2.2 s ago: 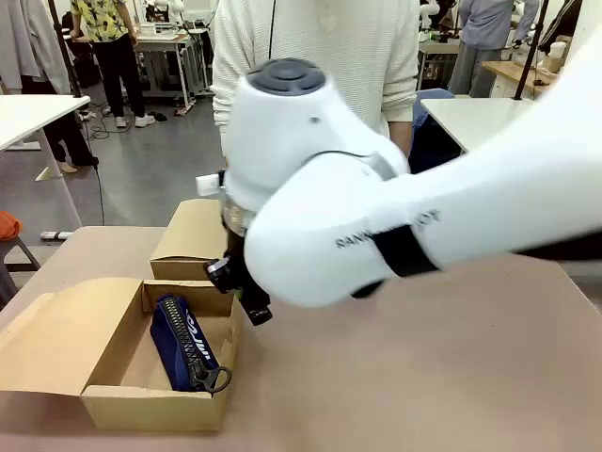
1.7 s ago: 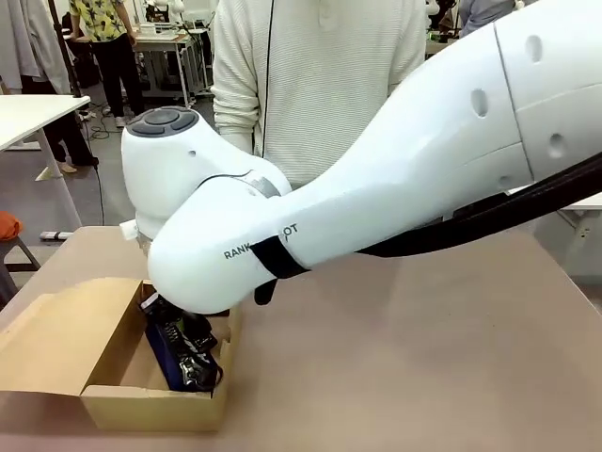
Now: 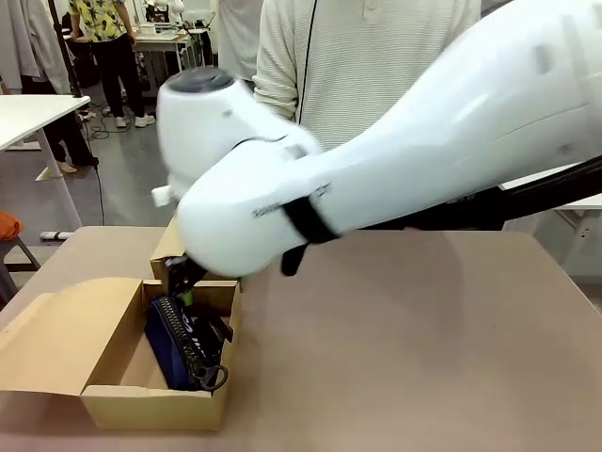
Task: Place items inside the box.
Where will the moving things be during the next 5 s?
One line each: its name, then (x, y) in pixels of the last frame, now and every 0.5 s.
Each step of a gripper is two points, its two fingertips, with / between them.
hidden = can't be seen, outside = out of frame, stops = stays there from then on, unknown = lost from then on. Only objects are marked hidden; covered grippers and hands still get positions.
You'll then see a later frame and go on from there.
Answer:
robot's right gripper: (243, 274)/(194, 293) (325, 246)/(283, 243) (384, 254)/(351, 239) (384, 254)/(351, 239) (384, 254)/(351, 239) (439, 268)/(410, 247) (560, 291)/(536, 254) (576, 301)/(549, 262) stops

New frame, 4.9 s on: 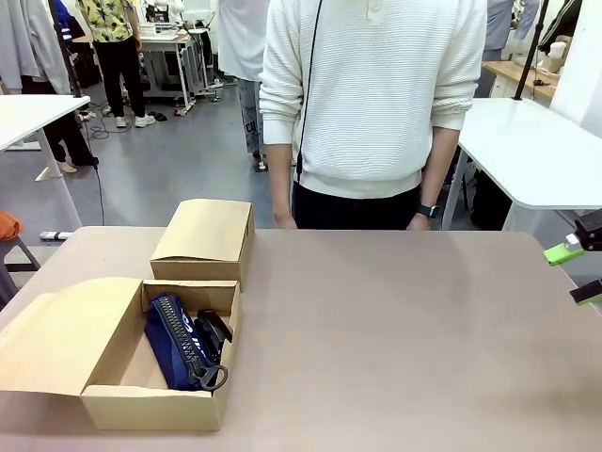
robot's left gripper: outside outside outside outside outside outside outside outside outside outside/(10, 303) (22, 337)/(35, 302)

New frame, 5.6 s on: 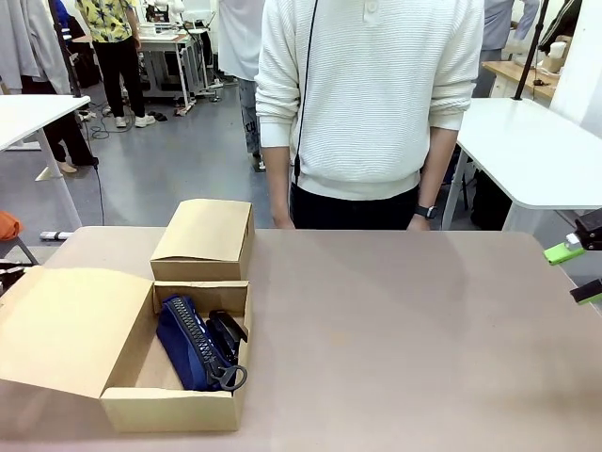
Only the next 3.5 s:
cardboard box with hinged lid: (137, 348) (142, 338) (162, 338) (178, 347) stops
robot's left gripper: (34, 312)/(47, 277) (47, 287)/(59, 248) (103, 273)/(119, 229) (158, 316)/(177, 273) (158, 330)/(177, 289) (81, 284)/(96, 247) outside/(15, 261) outside/(18, 291)

